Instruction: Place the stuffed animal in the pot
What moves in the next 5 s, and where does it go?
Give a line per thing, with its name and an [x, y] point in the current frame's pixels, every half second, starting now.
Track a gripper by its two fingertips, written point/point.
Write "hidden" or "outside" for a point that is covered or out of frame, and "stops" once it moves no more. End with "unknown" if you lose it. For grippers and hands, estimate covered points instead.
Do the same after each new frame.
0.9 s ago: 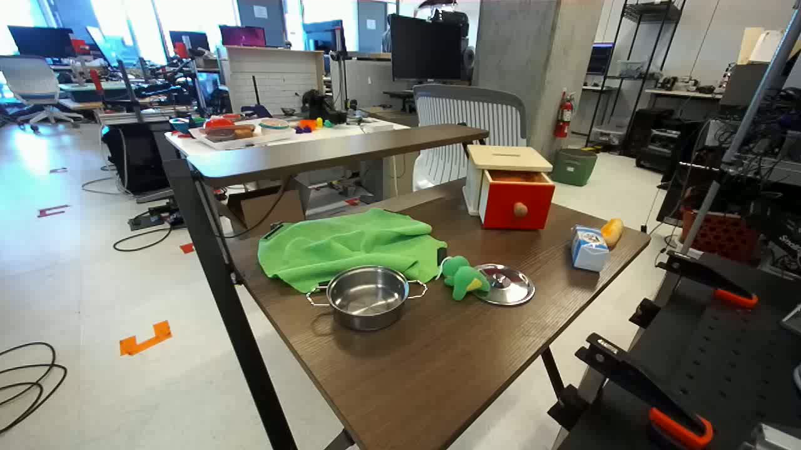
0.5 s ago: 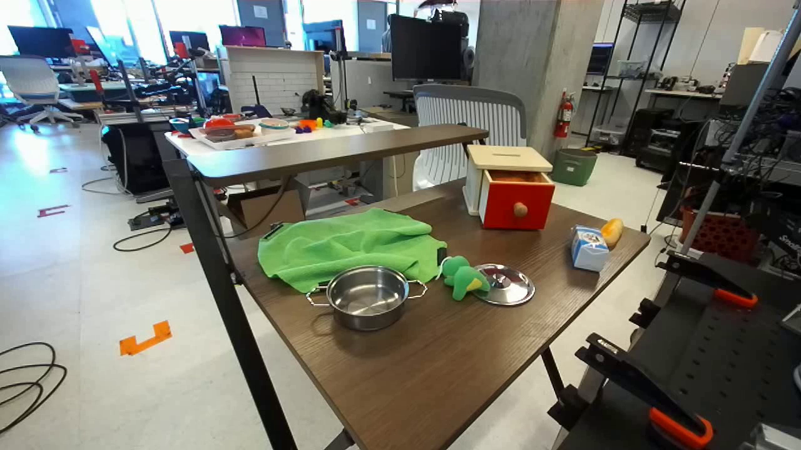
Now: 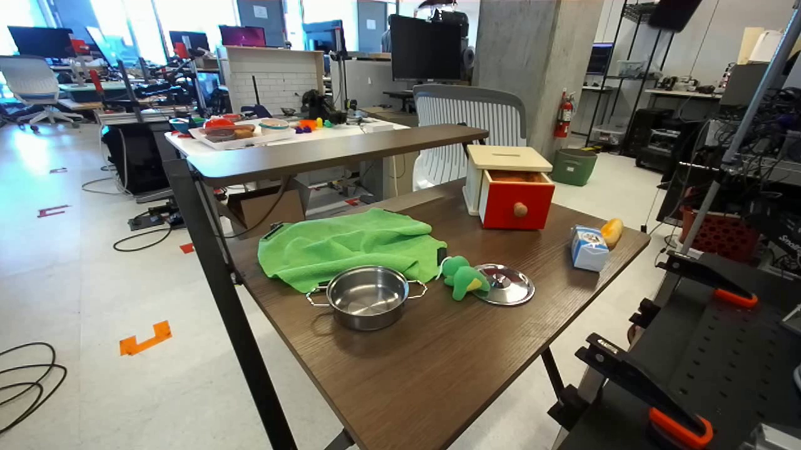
green stuffed animal: [464, 278] [464, 278] [464, 278] [464, 278] [464, 278] [465, 278] [461, 275] [449, 242] [412, 227] [372, 248] [376, 283]
gripper: [660, 27]/outside [582, 149]/[518, 136] [554, 225]/[493, 227] [513, 260]/[452, 264] [493, 268]/[434, 273] [488, 274]/[446, 278] [470, 284]/[456, 285] [460, 248]/[449, 248] [426, 230]/[414, 229] [386, 255]/[372, 255] [389, 283]/[376, 285]

